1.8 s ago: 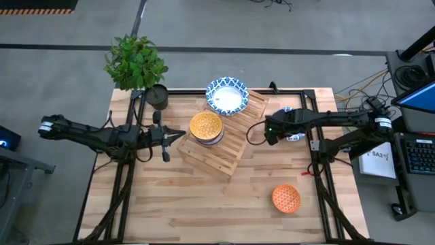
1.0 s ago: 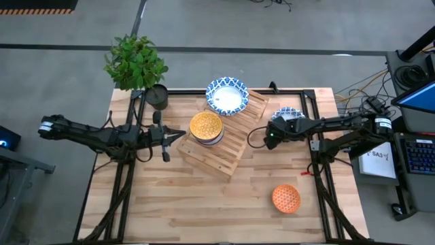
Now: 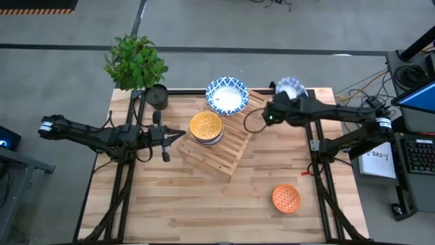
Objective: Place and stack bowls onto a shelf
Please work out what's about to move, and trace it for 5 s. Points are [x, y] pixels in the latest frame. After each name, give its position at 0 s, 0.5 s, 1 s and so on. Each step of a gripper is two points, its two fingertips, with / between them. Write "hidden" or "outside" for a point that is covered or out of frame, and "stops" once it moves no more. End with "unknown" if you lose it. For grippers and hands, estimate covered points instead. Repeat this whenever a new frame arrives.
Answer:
blue and white patterned bowl: [290, 94] [260, 89] [235, 86] [229, 94] stops
orange patterned bowl: [286, 198] [286, 198] [286, 198] [286, 198] [286, 198] [286, 198] [286, 198] [286, 198] [286, 198] [285, 198] [294, 182]
robot's right gripper: [280, 105]/[280, 105] [245, 94]/[245, 93] [235, 101]/[235, 101] [228, 101]/[230, 97] [225, 104]/[229, 97] [222, 127]/[224, 121] [234, 157]/[236, 153] [248, 187]/[251, 184] [270, 205]/[277, 201] [271, 202]/[274, 199] [282, 192]/[282, 192]

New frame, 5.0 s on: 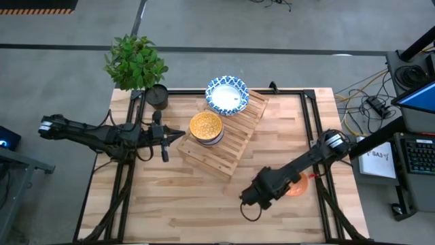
orange patterned bowl: [294, 182] [266, 152] [234, 135] [208, 120] [207, 120] [206, 122] stops
robot's left gripper: [185, 132]/[185, 132] [185, 132]/[185, 132] [179, 130]/[179, 130] stops
robot's right gripper: [282, 192]/[282, 192] [256, 164]/[256, 164] [225, 132]/[225, 132] [215, 135]/[215, 135] [214, 133]/[214, 133] [216, 133]/[216, 132] [217, 133]/[216, 129] [218, 134]/[218, 130] [219, 135]/[219, 131] [218, 134]/[218, 131] [218, 130]/[218, 126]

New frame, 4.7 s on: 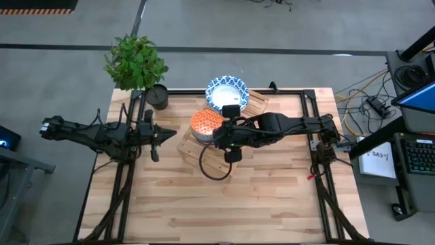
robot's left gripper: [177, 132]/[177, 132] [178, 132]/[178, 132] [178, 132]/[178, 132] [178, 132]/[178, 132] [179, 133]/[179, 133] [184, 133]/[184, 133] [188, 129]/[188, 129] [190, 129]/[190, 129] [190, 128]/[190, 128] [190, 128]/[190, 128] [183, 128]/[183, 128]
robot's right gripper: [219, 133]/[218, 129] [212, 130]/[213, 126] [195, 132]/[195, 129] [194, 132]/[195, 129] [210, 131]/[210, 130] [227, 128]/[227, 128] [226, 127]/[226, 127] [223, 129]/[223, 129] [222, 130]/[222, 130] [222, 131]/[222, 131] [226, 134]/[226, 134]

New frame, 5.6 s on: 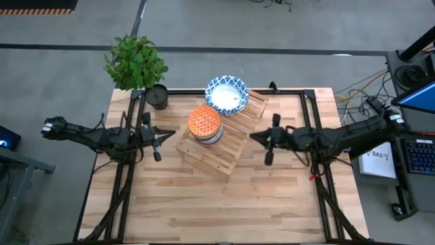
robot's left gripper: [176, 131]/[176, 131] [170, 136]/[170, 136] [173, 145]/[173, 145] [171, 158]/[171, 158] [173, 156]/[173, 156] stops
robot's right gripper: [248, 135]/[248, 135] [261, 131]/[261, 131] [272, 131]/[272, 131] [277, 134]/[277, 134] [276, 140]/[276, 139] stops

